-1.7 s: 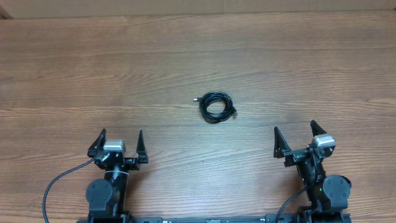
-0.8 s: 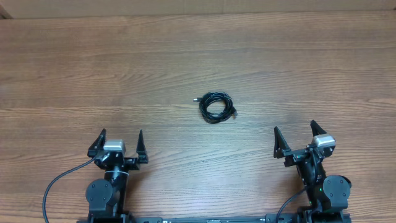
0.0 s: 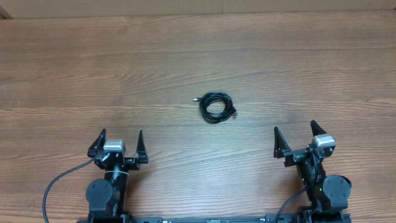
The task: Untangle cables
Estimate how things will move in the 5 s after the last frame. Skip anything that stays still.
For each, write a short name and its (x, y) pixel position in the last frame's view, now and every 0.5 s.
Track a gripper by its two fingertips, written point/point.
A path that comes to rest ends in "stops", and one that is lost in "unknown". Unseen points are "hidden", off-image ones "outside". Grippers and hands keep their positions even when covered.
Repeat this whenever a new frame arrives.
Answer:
robot's left gripper: (107, 130)/(140, 131) (107, 130)/(140, 131) (118, 128)/(149, 132) (135, 125)/(161, 146) (128, 139)/(161, 157) (133, 136)/(163, 137) (134, 146)/(163, 137) (145, 135)/(174, 129) (166, 130)/(197, 136) (158, 128)/(191, 130) (128, 127)/(162, 118)
robot's right gripper: (277, 128)/(310, 121) (277, 128)/(310, 121) (277, 128)/(310, 121) (277, 128)/(310, 121) (278, 128)/(310, 121) (278, 128)/(310, 121) (278, 127)/(310, 121) (259, 151)/(270, 131) (275, 155)/(298, 131) (262, 118)/(285, 115) (226, 109)/(252, 119)

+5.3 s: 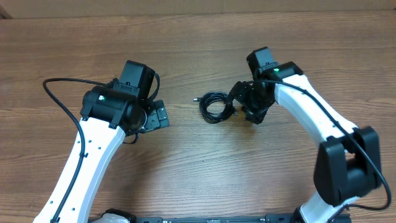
robot's left gripper: (126, 130)/(160, 120) (129, 137)/(162, 128) stops
robot's right gripper: (226, 104)/(244, 118) (222, 107)/(234, 117) (218, 110)/(227, 118) (222, 115)/(225, 118) (223, 115)/(226, 117) (222, 116)/(226, 119) (224, 114)/(228, 117) (223, 115)/(227, 118) (222, 114)/(226, 117) (221, 111)/(223, 112) (221, 110)/(221, 110)

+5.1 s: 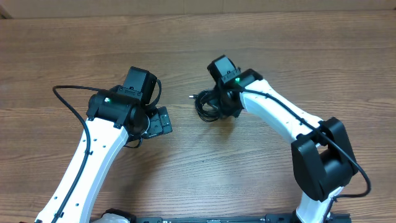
short black cable: (212, 105) (210, 104) (210, 104) (210, 104) (209, 103) (204, 102) (202, 98) (208, 89) (217, 95) (203, 108) (198, 112)
long black cable: (211, 105) (210, 104) (210, 104) (210, 104) (208, 103) (203, 102) (201, 100) (206, 96) (216, 104) (202, 118) (198, 122)
robot's left gripper: (131, 137)/(164, 127) (135, 136)/(168, 127) (136, 137)/(168, 127) (136, 136)/(168, 127) (136, 136)/(168, 127) (136, 136)/(168, 126) (136, 137)/(168, 127) (136, 137)/(168, 127) (148, 131)/(179, 120) (156, 121)/(185, 112) (159, 127)/(183, 121)
robot's right gripper: (219, 104)/(219, 104) (212, 67)/(217, 69) (215, 97)/(229, 104) (212, 105)/(225, 112) (210, 104)/(219, 108) (211, 103)/(214, 105) (187, 89)/(187, 89) (188, 65)/(188, 65) (203, 63)/(203, 63) (193, 79)/(193, 79) (191, 79)/(191, 79)

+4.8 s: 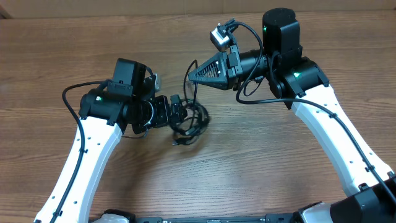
short black cable: (191, 111) (203, 113) (193, 114) (186, 110) (201, 98) (221, 110) (216, 116) (213, 116) (197, 93) (181, 62) (177, 61)
long black cable: (189, 122) (204, 122) (192, 123) (179, 124) (177, 124) (212, 130) (211, 131) (210, 131) (188, 131) (178, 127) (178, 128)
robot's left gripper: (157, 122)/(186, 114) (162, 129)/(185, 124) (168, 123)/(191, 123) (172, 130)/(177, 129) (145, 136)/(162, 131) (154, 103)/(173, 100) (178, 99)/(196, 104) (200, 96)/(201, 96) (206, 28)/(206, 28) outside outside
robot's right gripper: (191, 79)/(191, 79) (189, 82)/(189, 82) (188, 82)/(188, 82) (186, 80)/(186, 80) (233, 51)/(233, 51) (219, 48)/(219, 48) (206, 73)/(206, 73) (190, 78)/(190, 78) (244, 78)/(259, 92) (192, 92)/(216, 96) (184, 89)/(205, 95)

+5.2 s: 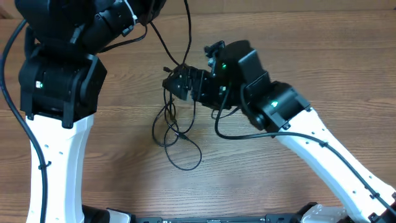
short black cable: (176, 61) (192, 20) (67, 50) (127, 43) (123, 90) (154, 94) (161, 104) (168, 113) (174, 119) (177, 96) (185, 27)
long black cable: (178, 128) (205, 124) (219, 115) (218, 111) (218, 101) stops
robot's left gripper: outside outside outside outside (127, 41)/(127, 41) (155, 54)/(155, 54) (144, 56)/(147, 52) (138, 71)/(145, 61) (155, 75)/(159, 69) (164, 38)/(164, 38) outside
robot's right gripper: (167, 84)/(191, 92) (244, 93)/(244, 93) (271, 90)/(271, 90) (214, 96)/(243, 101) (183, 100)/(195, 88) (150, 97)/(161, 84) (160, 93)/(160, 93) (159, 92)/(159, 92) (157, 88)/(157, 88) (161, 99)/(186, 91) (213, 87)/(245, 90)

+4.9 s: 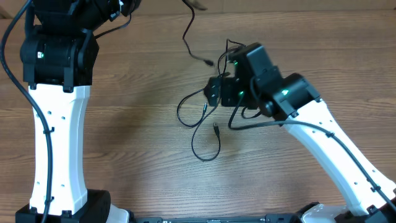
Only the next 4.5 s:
short black cable: (192, 25) (150, 35) (91, 41) (83, 56) (81, 56) (71, 55) (71, 59) (73, 59) (78, 55) (69, 45)
robot's left gripper: outside outside (8, 47)/(7, 25) (49, 76)/(66, 55) (67, 84)/(78, 60) (39, 44)/(39, 44) (52, 78)/(69, 57) (55, 92)/(67, 79) (69, 52)/(70, 52) (64, 61)/(74, 39)
robot's right gripper: (207, 92)/(238, 92) (210, 97)/(241, 99) (202, 112)/(233, 113) (200, 115)/(231, 115) (201, 116)/(232, 116) (201, 117)/(233, 117) (202, 118)/(233, 118) stops

